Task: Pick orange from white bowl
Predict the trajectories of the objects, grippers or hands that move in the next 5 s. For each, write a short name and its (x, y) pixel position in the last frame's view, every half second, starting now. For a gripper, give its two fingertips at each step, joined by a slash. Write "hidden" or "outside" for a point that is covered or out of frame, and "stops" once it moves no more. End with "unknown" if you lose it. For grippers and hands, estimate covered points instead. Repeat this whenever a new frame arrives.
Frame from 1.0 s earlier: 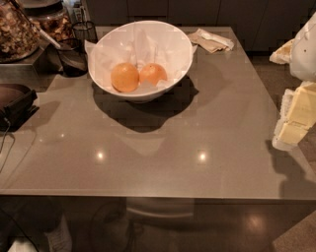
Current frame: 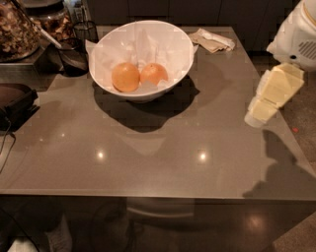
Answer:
robot gripper with yellow fingers: (253, 124)/(252, 111) (236, 111)/(235, 100) (218, 99)/(218, 89) (202, 89)/(203, 80) (190, 83)/(192, 74) (179, 77)/(181, 68) (169, 68)/(171, 60) (163, 67)/(165, 59) (158, 66)/(160, 58) (155, 71)/(157, 61) (153, 74)/(156, 64)

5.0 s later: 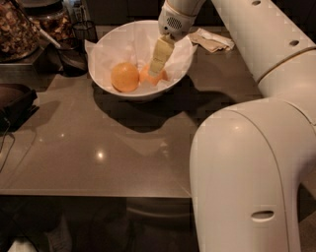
orange: (153, 76) (153, 76) (153, 76) (153, 76) (153, 76) (153, 76) (153, 76) (153, 74) (152, 70) (151, 63) (149, 61)
robot gripper with yellow fingers: (153, 74)/(156, 64) (153, 80)/(155, 67) (152, 84)/(155, 70) (152, 86)/(154, 71) (151, 86)/(154, 71) (151, 87)/(154, 72) (152, 87)/(155, 73) (152, 87)/(155, 73) (151, 86)/(154, 70) (150, 81)/(153, 66) (148, 81)/(151, 66)

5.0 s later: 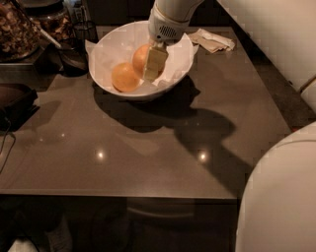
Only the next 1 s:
orange: (149, 61) (142, 62) (142, 65)
robot gripper with yellow fingers: (148, 81)/(151, 66) (140, 81)/(143, 67) (135, 86)/(140, 70)

